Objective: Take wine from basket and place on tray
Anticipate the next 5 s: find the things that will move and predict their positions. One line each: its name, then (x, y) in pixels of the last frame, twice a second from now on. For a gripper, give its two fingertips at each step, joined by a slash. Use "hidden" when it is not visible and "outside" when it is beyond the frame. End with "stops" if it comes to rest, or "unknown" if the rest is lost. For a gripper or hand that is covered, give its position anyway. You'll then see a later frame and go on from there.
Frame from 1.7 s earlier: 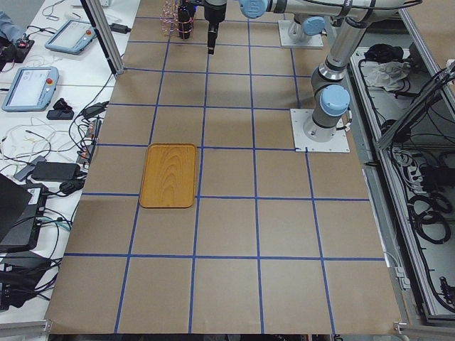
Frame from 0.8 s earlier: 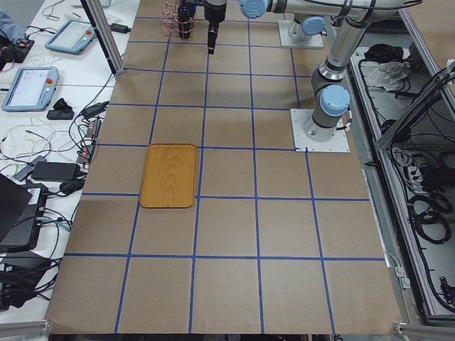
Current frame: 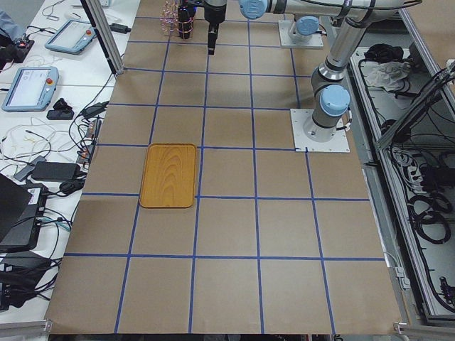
dark wine bottle: (186, 16) (186, 16) (186, 16) (186, 16) (186, 16) (186, 16) (185, 14) (185, 12) (184, 9) (190, 18) (200, 32)

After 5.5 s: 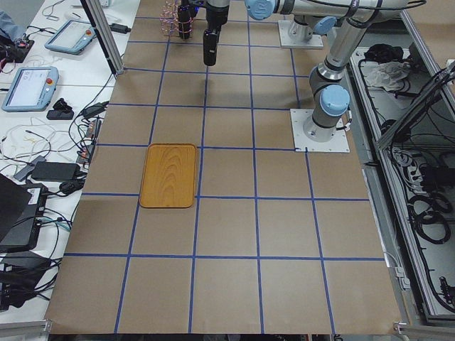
dark wine bottle: (210, 45) (215, 57) (219, 66) (220, 68) stops
robot's left gripper: (213, 57)/(216, 43) (215, 59)/(218, 46) (215, 60)/(219, 46) (215, 60)/(219, 46) (215, 60)/(219, 46) (216, 59)/(219, 45) (221, 57)/(220, 43) (229, 42)/(228, 30) (223, 47)/(223, 35) (219, 56)/(218, 44) (220, 57)/(219, 45)
robot's right gripper: (214, 26)/(214, 22) (219, 44)/(219, 40) (222, 49)/(223, 45) (224, 51)/(224, 47) (223, 52)/(224, 47) (218, 40)/(221, 29) outside outside outside outside outside

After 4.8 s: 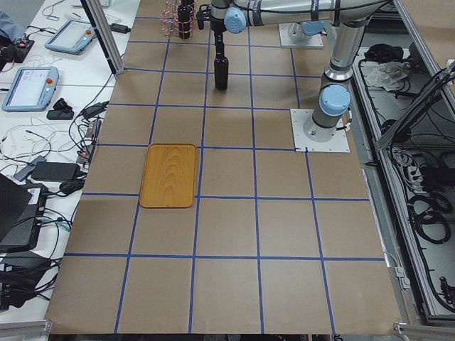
dark wine bottle: (221, 71) (221, 71) (221, 71) (221, 70) (218, 71) (204, 85) (188, 108) (178, 126) (173, 136) (173, 140) (172, 143)
robot's left gripper: (219, 57)/(218, 45) (221, 55)/(220, 44) (221, 54)/(221, 46) (222, 55)/(222, 50) (219, 55)/(218, 51) (203, 68)/(203, 63) (186, 93)/(186, 87) (177, 113)/(177, 106) (169, 126)/(170, 120) (168, 130)/(169, 123) (169, 131)/(170, 125)

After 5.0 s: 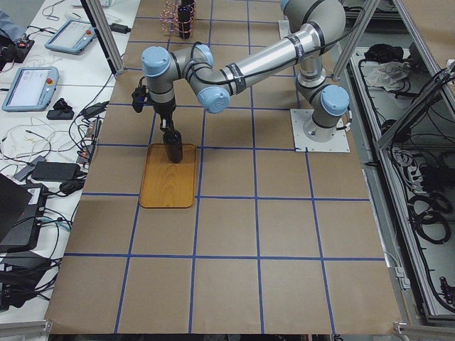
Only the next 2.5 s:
robot's left gripper: (169, 131)/(170, 125) (170, 134)/(171, 124) (169, 130)/(171, 114) (181, 91)/(184, 75) (196, 56)/(200, 43) (207, 51)/(212, 38)

